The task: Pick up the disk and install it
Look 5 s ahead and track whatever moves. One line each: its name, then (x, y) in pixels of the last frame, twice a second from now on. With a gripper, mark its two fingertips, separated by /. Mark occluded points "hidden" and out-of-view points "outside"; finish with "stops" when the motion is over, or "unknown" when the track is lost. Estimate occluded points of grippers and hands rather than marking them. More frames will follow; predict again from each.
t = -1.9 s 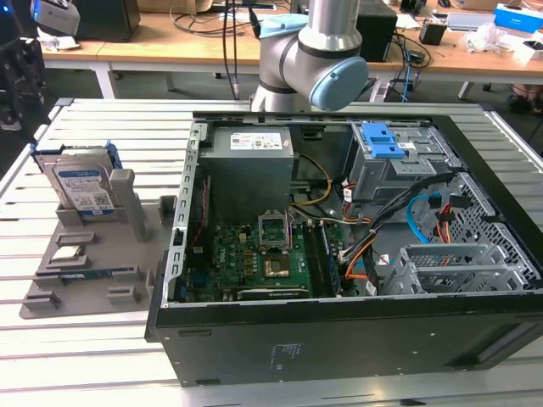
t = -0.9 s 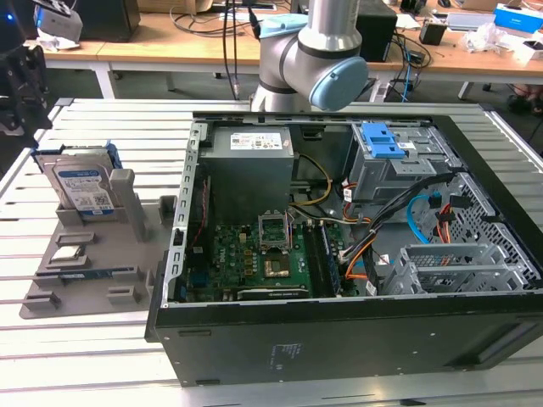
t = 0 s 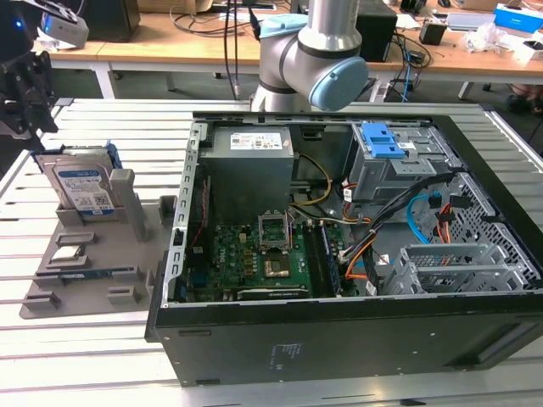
black robot gripper: (39, 152)/(53, 132) (43, 155)/(57, 136) (47, 159)/(61, 139) (50, 163)/(64, 144) (52, 167)/(67, 147) (53, 169)/(68, 149) (56, 175)/(70, 155) (59, 178)/(73, 158) (62, 179)/(75, 159) (63, 179)/(74, 161) (64, 180)/(74, 164)

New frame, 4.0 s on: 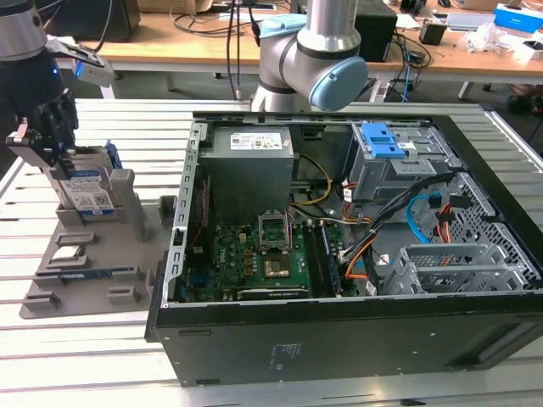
hard drive in blue caddy: (84, 181) (84, 181) (84, 181) (84, 181) (84, 181) (84, 181) (83, 180) (83, 179) (82, 176) (81, 172) (80, 169)
black robot gripper: (62, 179)/(75, 159) (63, 179)/(74, 161) (64, 180)/(74, 164) (65, 180)/(74, 167) (67, 180)/(73, 169) (67, 180)/(73, 170) (66, 179)/(72, 168) (65, 177)/(72, 167) (64, 174)/(70, 164) (62, 170)/(69, 160) (61, 167)/(67, 157)

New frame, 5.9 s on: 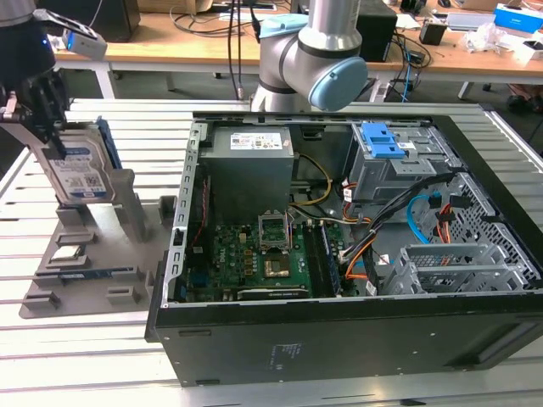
hard drive in blue caddy: (77, 161) (75, 158) (74, 153) (72, 149) (70, 144) (69, 140) (67, 135) (64, 128) (62, 123) (60, 118) (58, 113)
black robot gripper: (56, 159)/(64, 148) (54, 155)/(62, 145) (52, 150)/(59, 140) (49, 145)/(57, 135) (46, 139)/(55, 129) (44, 135)/(52, 125) (41, 130)/(50, 120) (38, 123)/(46, 113) (35, 117)/(44, 108) (32, 112)/(41, 103) (29, 107)/(38, 97)

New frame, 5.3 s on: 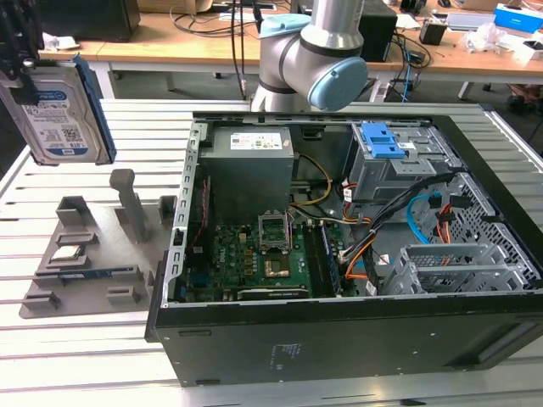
hard drive in blue caddy: (57, 110) (54, 103) (52, 97) (49, 90) (46, 83) (43, 76) (38, 63) (33, 50) (27, 38) (22, 25) (27, 23)
black robot gripper: (27, 103)/(36, 94) (23, 96)/(33, 87) (19, 89)/(30, 80) (16, 81)/(26, 72) (12, 74)/(22, 65) (8, 68)/(19, 59) outside outside outside outside outside

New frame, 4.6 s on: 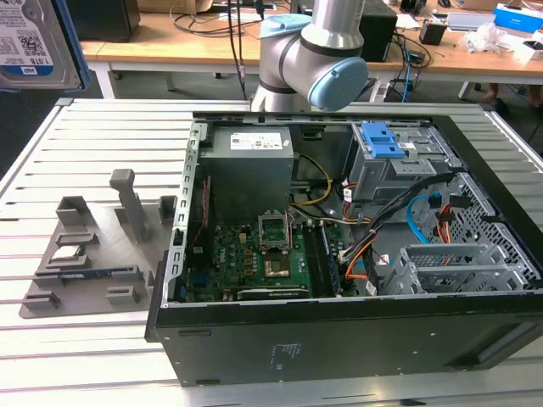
hard drive in blue caddy: (21, 23) (29, 23) (36, 23) (45, 23) (63, 24) (87, 24) (109, 25) (134, 25) (159, 25) (184, 25) (206, 26)
black robot gripper: outside outside outside (7, 2)/(20, 0) (27, 2)/(39, 0) (53, 2)/(64, 0) (78, 2)/(88, 0) (106, 2)/(114, 0) (133, 2)/(140, 0) (160, 2)/(166, 0) (185, 3)/(190, 0)

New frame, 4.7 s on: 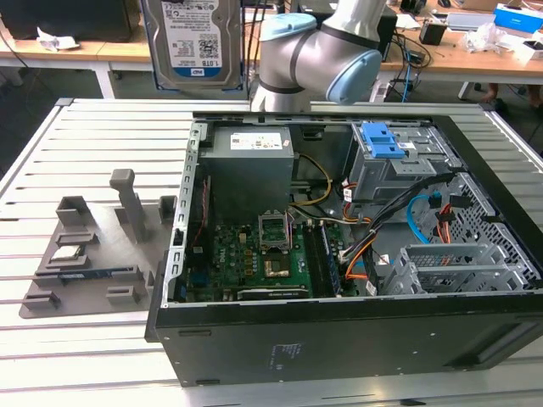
hard drive in blue caddy: (193, 25) (215, 26) (236, 26) (257, 26) (280, 27) (301, 27) (318, 28) (336, 28) (354, 28) (371, 29) (384, 29)
black robot gripper: (171, 3)/(176, 0) (194, 3)/(198, 0) (217, 4)/(220, 0) (240, 4)/(242, 0) (264, 5)/(264, 0) (287, 6)/(286, 0) (305, 7)/(303, 0) (325, 7)/(323, 0) (344, 8)/(341, 0) (363, 9)/(358, 1) (377, 9)/(372, 2)

